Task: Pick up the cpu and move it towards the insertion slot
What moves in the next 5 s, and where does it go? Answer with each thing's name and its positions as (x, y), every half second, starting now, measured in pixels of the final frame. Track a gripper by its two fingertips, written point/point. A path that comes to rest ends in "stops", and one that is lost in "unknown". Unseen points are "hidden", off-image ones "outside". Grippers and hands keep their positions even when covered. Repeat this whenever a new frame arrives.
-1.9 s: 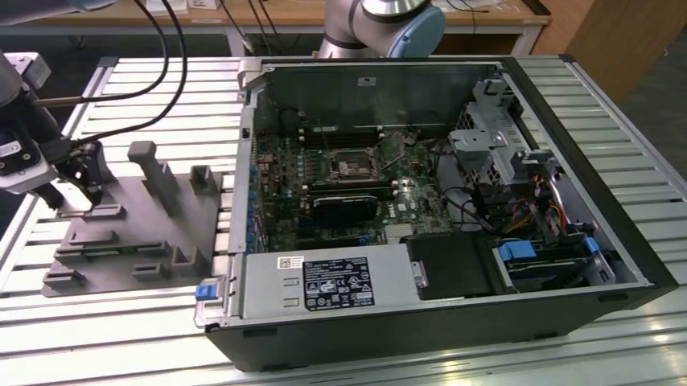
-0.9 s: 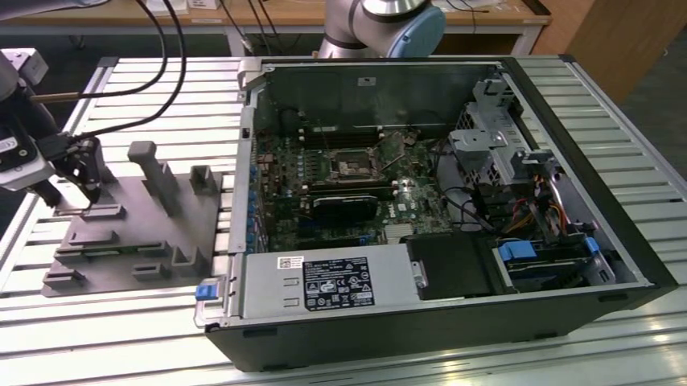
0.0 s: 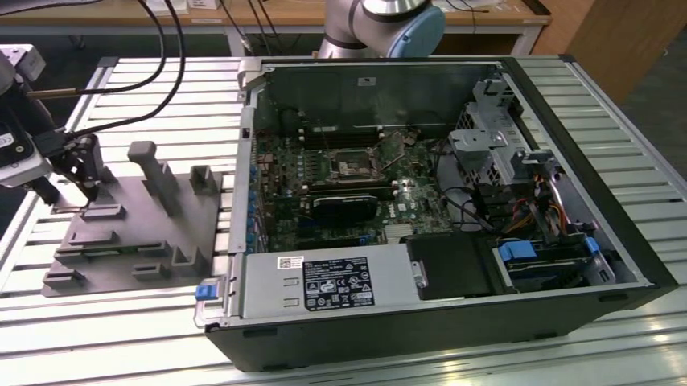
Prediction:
silver square CPU: (69, 194) (67, 193) (66, 192) (65, 191) (64, 189) (62, 188) (61, 186) (60, 185) (59, 183) stops
gripper: (93, 197)/(58, 200) (92, 196)/(57, 198) (91, 195)/(56, 197) (90, 194)/(55, 196) (89, 192)/(53, 195) (87, 191)/(52, 193) (86, 189)/(50, 192) (85, 188)/(49, 190) (84, 186)/(48, 189) stops

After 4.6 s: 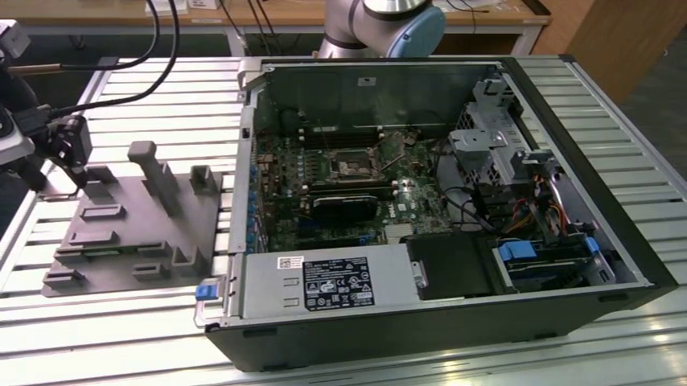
silver square CPU: (57, 181) (56, 180) (54, 179) (53, 177) (52, 175) (50, 174) (49, 172) (48, 171) (46, 169) stops
gripper: (82, 184)/(46, 187) (81, 183)/(44, 185) (80, 181)/(43, 184) (78, 180)/(42, 182) (77, 178)/(40, 180) (75, 176)/(38, 178) (74, 174)/(36, 177) (73, 173)/(35, 175) (71, 171)/(33, 173) (70, 169)/(31, 171) (68, 167)/(29, 169)

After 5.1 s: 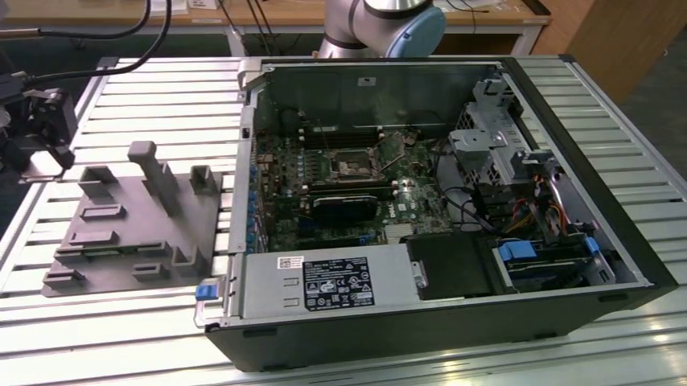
silver square CPU: (42, 165) (39, 162) (37, 160) (34, 157) (32, 154) (28, 150) (21, 142) (15, 134) (10, 127) (4, 118) (1, 110)
gripper: (68, 166)/(29, 169) (66, 164)/(27, 167) (65, 162)/(25, 164) (62, 159)/(22, 161) (59, 155)/(19, 157) (56, 150)/(15, 153) (50, 143)/(9, 146) (43, 134)/(1, 136) (37, 126)/outside (31, 118)/outside (26, 111)/outside

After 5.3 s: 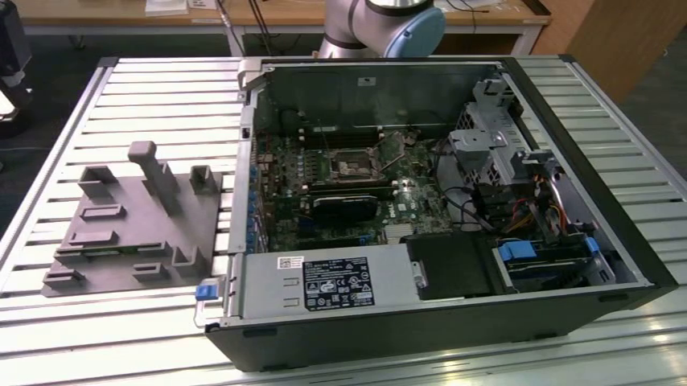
silver square CPU: (0, 105) (0, 99) (0, 95) hidden hidden (1, 82) (7, 81) (16, 81) (27, 80) (38, 80) (48, 80)
gripper: (22, 107)/outside (17, 99)/outside (11, 90)/outside (6, 84)/outside (14, 84)/outside (26, 83)/outside (37, 83)/outside (47, 83)/outside (56, 83)/(8, 84) (67, 82)/(20, 84) (78, 82)/(30, 83)

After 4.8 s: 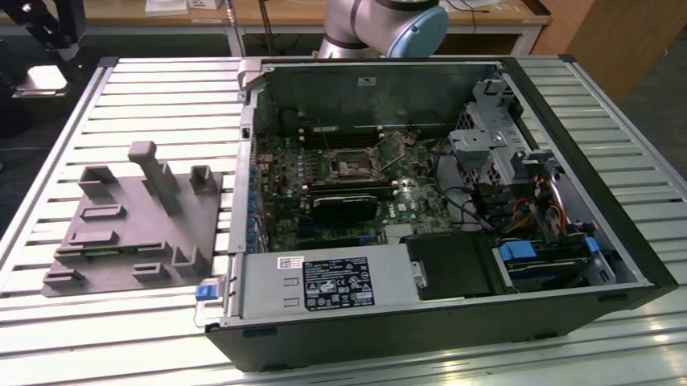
silver square CPU: (44, 80) (55, 80) (66, 79) (75, 79) (85, 79) (95, 78) (106, 77) (117, 76) (127, 74) (136, 73) (146, 73)
gripper: (73, 82)/(26, 83) (84, 82)/(37, 83) (94, 81)/(48, 83) (103, 81)/(56, 82) (111, 80)/(65, 81) (121, 80)/(75, 81) (132, 79)/(87, 80) (144, 78)/(99, 80) (153, 78)/(108, 79) (162, 77)/(118, 78) (172, 77)/(128, 78)

